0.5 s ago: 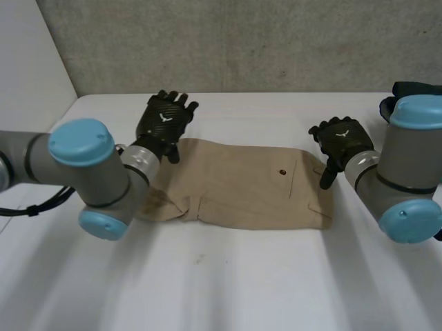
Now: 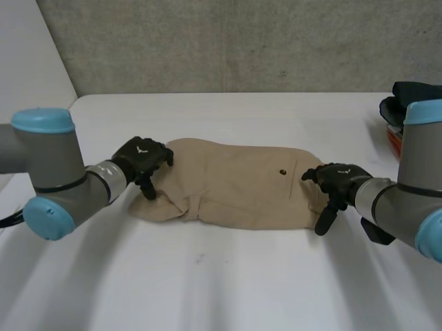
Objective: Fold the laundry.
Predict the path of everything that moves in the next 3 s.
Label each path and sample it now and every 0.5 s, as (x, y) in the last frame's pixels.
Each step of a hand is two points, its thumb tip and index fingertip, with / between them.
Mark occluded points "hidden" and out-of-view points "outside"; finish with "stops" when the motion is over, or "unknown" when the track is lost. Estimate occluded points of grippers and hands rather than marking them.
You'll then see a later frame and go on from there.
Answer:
tan shorts: (233, 185) (227, 190) (220, 196) (215, 200) (222, 201) (229, 202) (233, 203)
left black-gloved robot hand: (151, 197)/(171, 163) (157, 199)/(179, 154) (163, 201)/(187, 145) (167, 199)/(192, 133) (165, 179)/(187, 109) (163, 158)/(182, 85) (162, 146)/(179, 71)
right black-gloved robot hand: (320, 232)/(303, 178) (311, 235)/(295, 181) (303, 238)/(286, 183) (295, 236)/(278, 179) (286, 210)/(271, 146) (277, 184)/(264, 113) (271, 169)/(260, 94)

